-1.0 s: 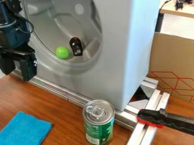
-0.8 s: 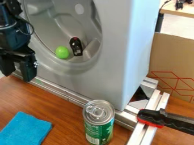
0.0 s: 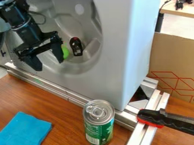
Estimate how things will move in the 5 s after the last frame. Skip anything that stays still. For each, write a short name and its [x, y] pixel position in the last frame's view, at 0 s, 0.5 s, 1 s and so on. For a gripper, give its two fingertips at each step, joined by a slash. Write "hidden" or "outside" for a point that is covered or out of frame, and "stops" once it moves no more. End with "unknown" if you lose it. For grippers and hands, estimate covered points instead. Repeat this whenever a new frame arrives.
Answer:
green ball: [62, 52] [62, 52] [62, 52] [62, 52] [62, 52] [54, 56] [41, 63] [28, 70] [14, 84] [19, 82] [6, 94]
black robot gripper: [39, 70]/[61, 62] [44, 62]/[64, 52] [45, 58]/[64, 47] [53, 59]/[71, 48] [55, 61]/[73, 50] [47, 65]/[65, 56] [34, 71]/[53, 66] [20, 77]/[40, 75] [10, 87]/[27, 92] [19, 83]/[31, 88] [7, 93]/[18, 99]

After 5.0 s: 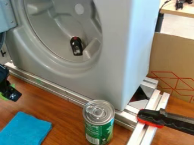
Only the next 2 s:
green ball: [6, 94] [14, 94] [19, 95] [31, 95] [38, 94]
black robot gripper: [7, 93]/[18, 99] [13, 94]/[24, 99] [18, 95]/[28, 100] [18, 101]/[30, 107] [18, 101]/[31, 107]

